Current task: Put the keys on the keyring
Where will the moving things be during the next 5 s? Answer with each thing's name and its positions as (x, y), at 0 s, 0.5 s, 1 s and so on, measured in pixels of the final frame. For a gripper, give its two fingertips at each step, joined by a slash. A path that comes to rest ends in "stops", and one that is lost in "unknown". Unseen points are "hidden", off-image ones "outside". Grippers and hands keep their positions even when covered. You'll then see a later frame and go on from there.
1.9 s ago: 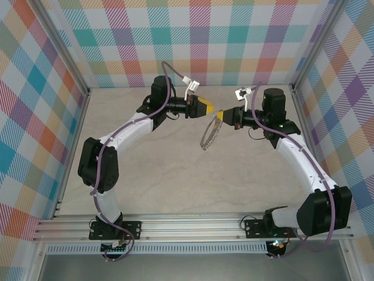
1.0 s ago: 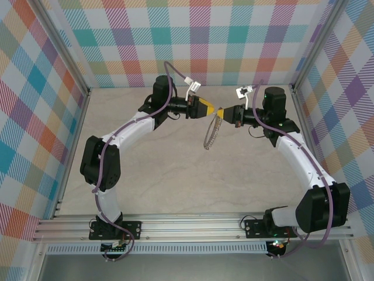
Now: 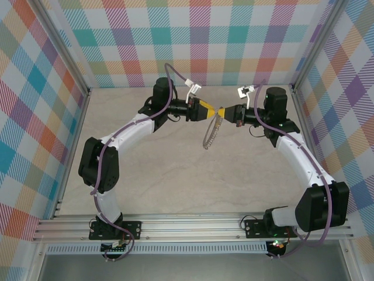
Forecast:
large metal keyring with small rings: (213, 128) (213, 128) (215, 129) (216, 129) (214, 126) (214, 122) (214, 122) (212, 119) (212, 117) (212, 115) (211, 112)
yellow-headed key: (219, 120) (219, 120) (219, 119) (219, 122) (219, 116) (219, 114) (219, 112) (216, 111) (215, 110) (216, 108) (216, 105)
robot's left gripper: (214, 110)/(215, 113) (217, 111)/(217, 114) (217, 112)/(217, 112) (217, 113)/(217, 113) (217, 108)/(217, 108) (217, 105)/(217, 105) (217, 104)/(217, 104) (216, 103)/(216, 103) (216, 102)/(216, 102) (216, 99)/(216, 99) (213, 94)/(213, 94)
robot's right gripper: (219, 112)/(219, 112) (219, 112)/(219, 112) (219, 112)/(219, 112) (226, 113)/(228, 112) (222, 119)/(224, 118) (219, 116)/(221, 116) (214, 118)/(215, 118) (209, 120)/(209, 120) (206, 124)/(208, 124) (222, 117)/(227, 116) (221, 97)/(225, 97)

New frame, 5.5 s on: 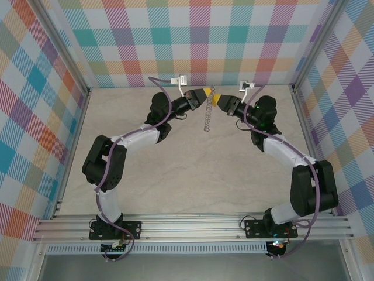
robot's right gripper: (215, 96)/(217, 96) (212, 97)/(212, 97) (209, 102)/(212, 102) (225, 95)/(227, 95) (219, 92)/(221, 92) (216, 92)/(217, 93) (215, 93)/(216, 93) (218, 91)/(220, 92) (218, 93)/(220, 93) (216, 94)/(218, 94) (214, 93)/(215, 93)

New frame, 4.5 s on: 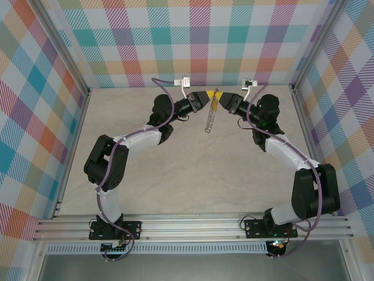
large metal keyring with small rings: (212, 111) (210, 111) (210, 112) (210, 116) (209, 121) (209, 120) (210, 120) (210, 119) (210, 117) (209, 115) (209, 113)
robot's left gripper: (213, 92)/(213, 92) (213, 92)/(213, 92) (213, 92)/(213, 92) (204, 93)/(208, 95) (206, 97)/(208, 100) (209, 100)/(211, 102) (212, 98)/(213, 100) (214, 100)/(215, 102) (214, 100)/(215, 100) (214, 97)/(214, 97) (213, 96)/(213, 96)
robot's right gripper: (216, 94)/(218, 94) (214, 93)/(215, 93) (215, 93)/(215, 93) (221, 95)/(221, 95) (216, 103)/(216, 103) (216, 103)/(216, 103) (216, 101)/(216, 101) (216, 101)/(216, 101) (215, 101)/(215, 101) (215, 103)/(216, 103) (216, 108)/(217, 108)

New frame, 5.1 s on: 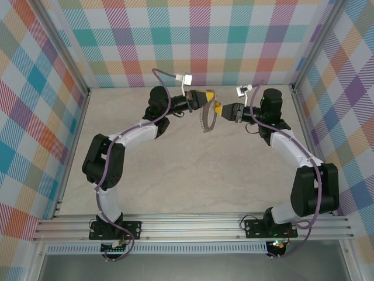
robot's right gripper: (216, 109)/(218, 109) (212, 117)/(213, 117) (211, 119)/(212, 119) (223, 111)/(227, 110) (220, 106)/(223, 106) (215, 105)/(218, 104) (220, 106)/(224, 105) (221, 107)/(224, 106) (215, 110)/(218, 110) (215, 108)/(215, 108) (213, 111)/(213, 111)

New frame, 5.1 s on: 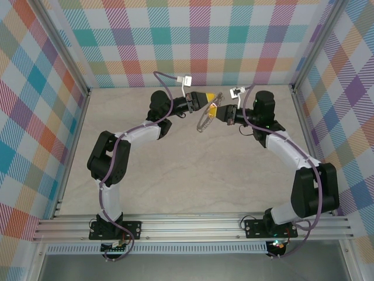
large metal keyring with small rings: (210, 112) (212, 114) (213, 115) (213, 114) (213, 113) (213, 113) (211, 117) (209, 121) stops
robot's left gripper: (214, 96)/(214, 96) (214, 96)/(214, 96) (214, 94)/(214, 94) (214, 94)/(214, 94) (214, 94)/(214, 94) (214, 93)/(214, 93) (205, 91)/(206, 92) (203, 96)/(204, 98) (210, 99)/(210, 101) (212, 100)/(213, 102) (213, 101)/(213, 101)
robot's right gripper: (211, 111)/(211, 111) (208, 110)/(209, 110) (223, 111)/(227, 109) (222, 100)/(225, 100) (216, 95)/(218, 95) (216, 95)/(216, 95) (217, 92)/(217, 92) (215, 102)/(215, 102) stops

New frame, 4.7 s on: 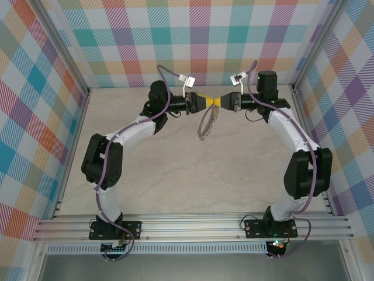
large metal keyring with small rings: (208, 120) (208, 119) (211, 116) (212, 116) (212, 116) (213, 113) (211, 115) (207, 111) (210, 114) stops
robot's right gripper: (214, 102)/(214, 102) (214, 102)/(214, 102) (216, 106)/(217, 106) (218, 111)/(221, 111) (214, 110)/(219, 109) (213, 109)/(215, 109) (211, 113)/(211, 113) (207, 114)/(208, 114) (225, 105)/(229, 105) (220, 105)/(221, 105) (212, 105)/(213, 105)

